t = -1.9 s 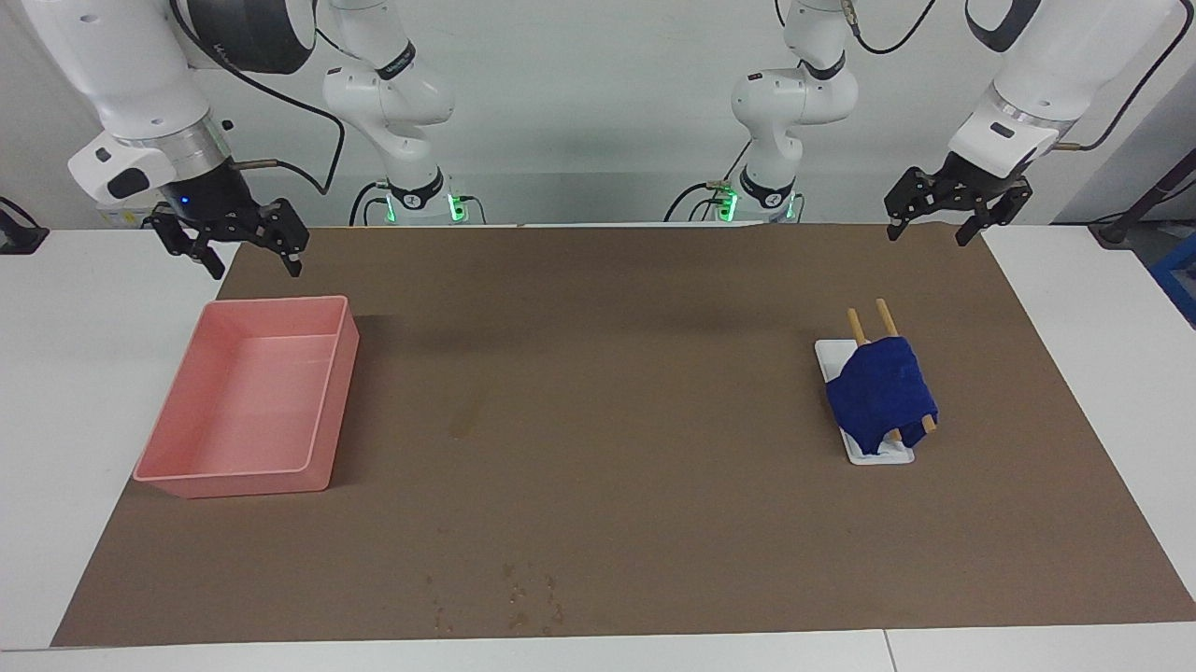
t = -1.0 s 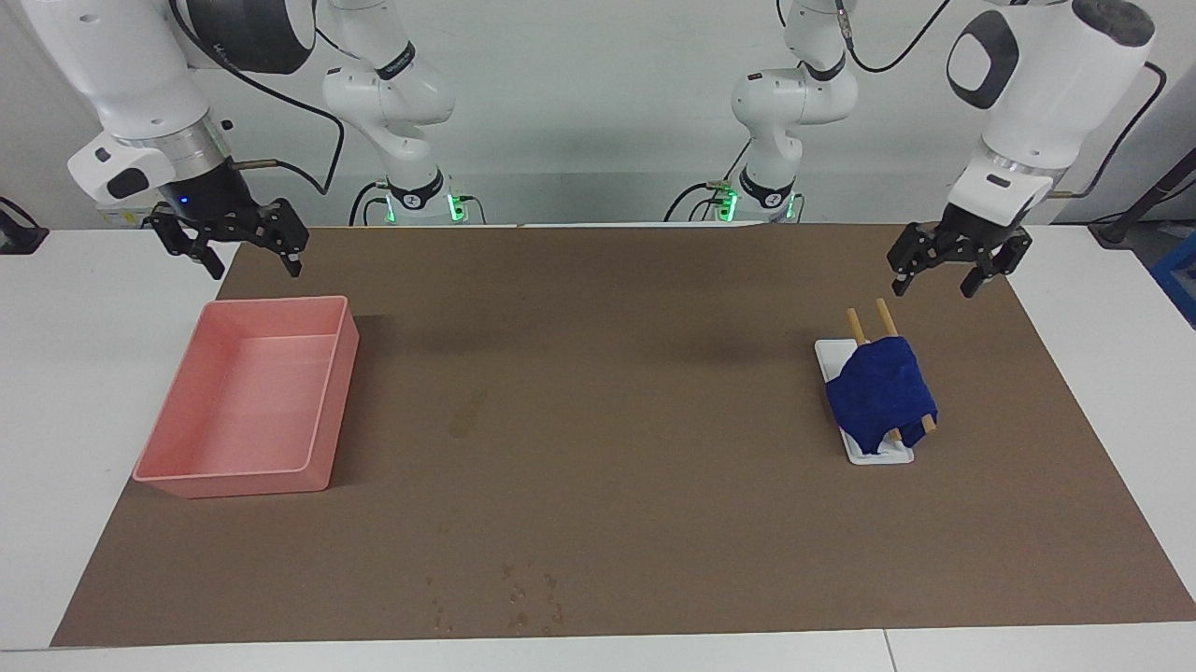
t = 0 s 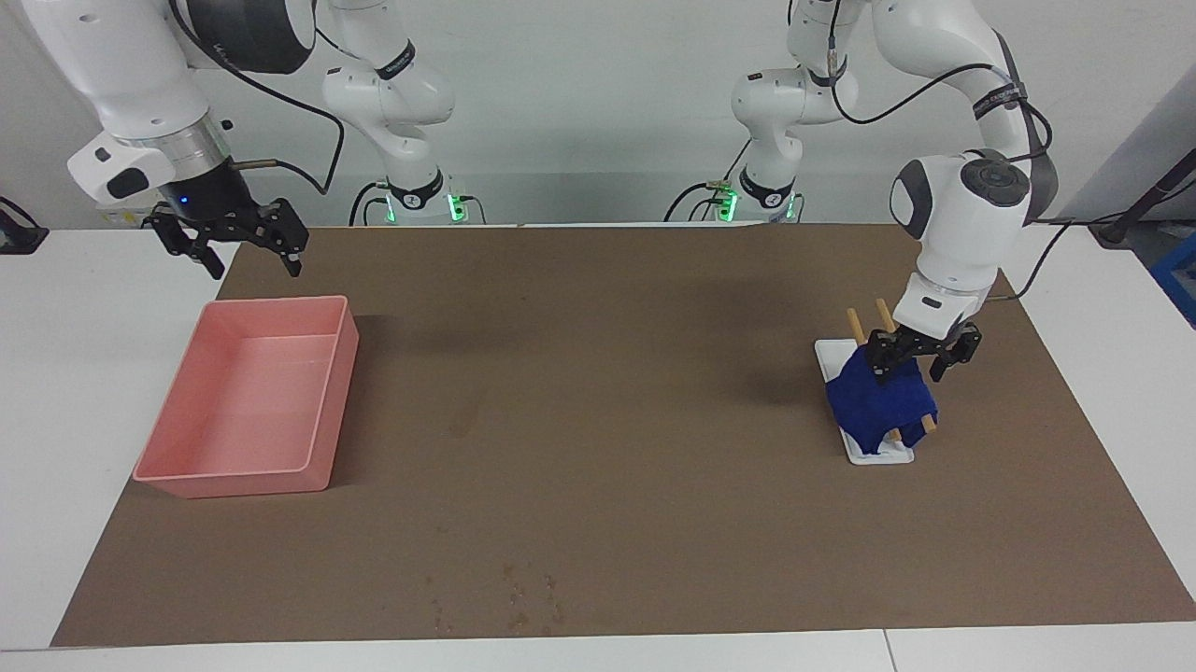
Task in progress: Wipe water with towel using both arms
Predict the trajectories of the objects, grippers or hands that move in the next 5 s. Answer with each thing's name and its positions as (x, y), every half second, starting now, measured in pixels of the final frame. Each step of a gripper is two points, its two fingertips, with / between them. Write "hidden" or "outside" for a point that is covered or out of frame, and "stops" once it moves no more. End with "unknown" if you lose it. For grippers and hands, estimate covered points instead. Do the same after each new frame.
blue towel: (882, 394) (882, 394) (884, 391) (864, 371) (799, 349) (702, 320) (611, 301) (579, 286) (569, 281) stops
robot's left gripper: (886, 383)/(933, 378) (916, 382)/(924, 382) (918, 377)/(922, 376) (890, 343)/(892, 341) (796, 308)/(794, 305) (692, 268)/(690, 265) (618, 260)/(617, 257) (599, 248)/(598, 244) (574, 234)/(572, 230) stops
robot's right gripper: (219, 270)/(291, 268) (219, 270)/(291, 268) (219, 270)/(291, 268) (219, 270)/(291, 268) (226, 272)/(299, 267) (342, 290)/(411, 267) (438, 279)/(500, 249) (500, 259)/(555, 227) (516, 282)/(570, 252) (528, 286)/(556, 270) (534, 282)/(541, 279)

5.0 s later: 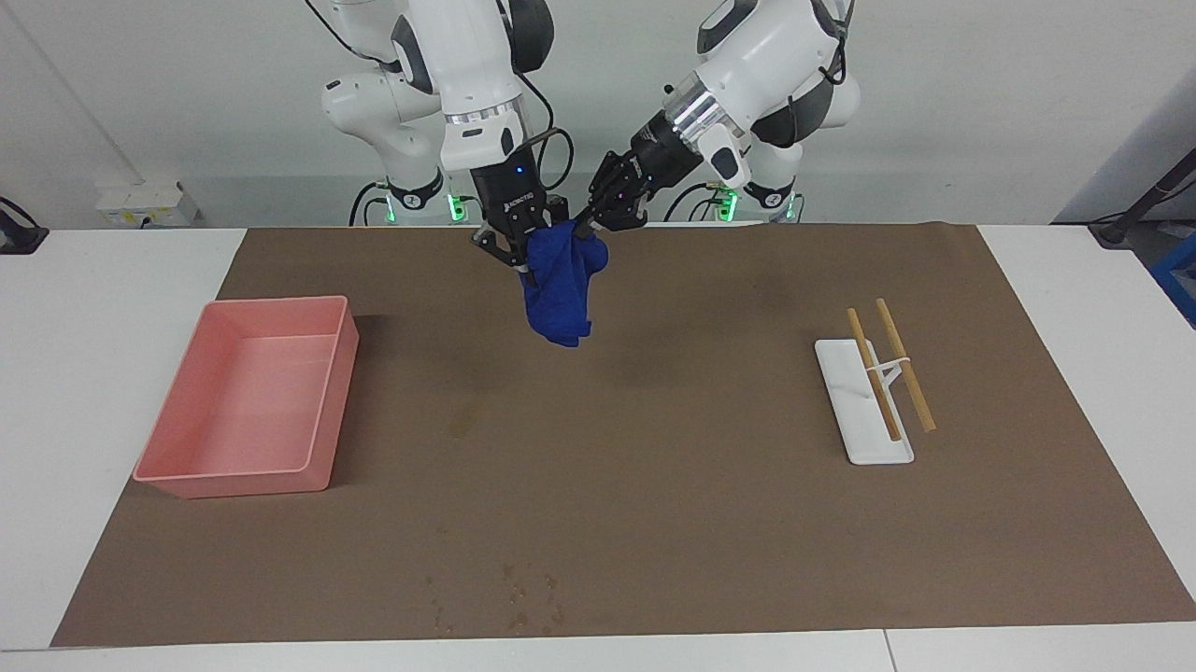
blue towel: (561, 280) (465, 322) (443, 358) (434, 406) (442, 431) (465, 436) (466, 424) (482, 405) (504, 404) (509, 402) (489, 398)
robot's left gripper: (577, 235)/(576, 232) (577, 234)/(574, 225) (663, 276)/(648, 243) (797, 314)/(799, 291) (823, 288)/(880, 281) (869, 239)/(936, 239) stops
robot's right gripper: (532, 283)/(539, 279) (439, 313)/(446, 308) (410, 348)/(416, 344) (409, 406)/(415, 401) (428, 434)/(434, 429) (461, 422)/(467, 420) (460, 389)/(466, 387) (500, 376)/(506, 377) (534, 374)/(539, 376) (491, 390)/(497, 390) (433, 394)/(439, 393)

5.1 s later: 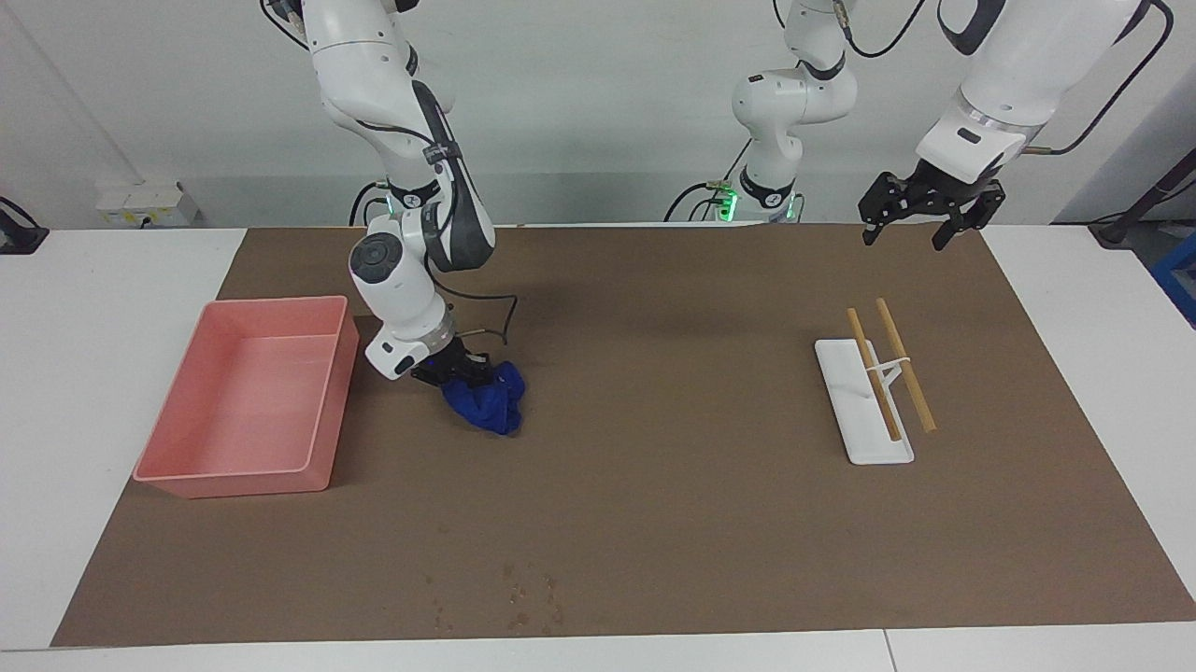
blue towel: (486, 398) (423, 401) (442, 403) (477, 403) (459, 413) (393, 382) (311, 341) (248, 351) (264, 401) (273, 416) (275, 416)
robot's right gripper: (418, 397)/(425, 396) (381, 411)/(387, 409) (412, 406)/(419, 404) (486, 396)/(492, 395) (455, 386)/(462, 384) (367, 340)/(375, 339) (233, 297)/(242, 295) (206, 338)/(215, 336) (232, 374)/(240, 371) (228, 389)/(260, 380) (213, 383)/(278, 365)

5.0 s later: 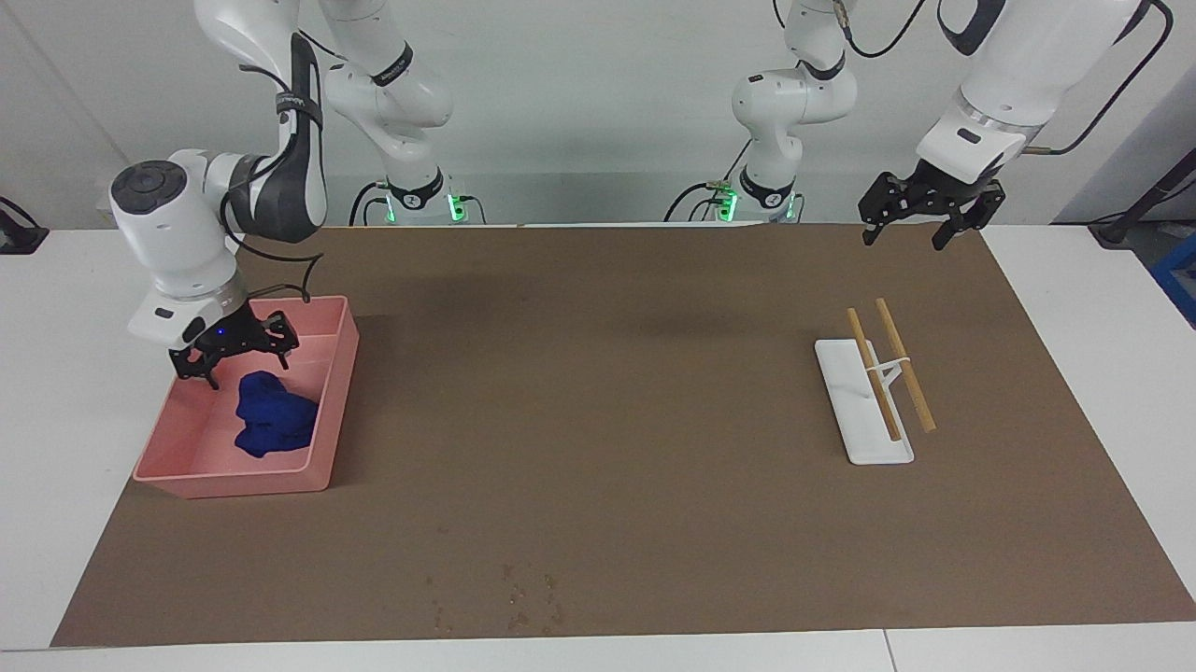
robot's right gripper: (214, 382)/(279, 364) (251, 346)/(318, 334) (238, 269)/(311, 257) (239, 236)/(313, 226) (258, 238)/(332, 228) (268, 259)/(340, 250) (258, 264)/(331, 257) (242, 259)/(316, 252) stops

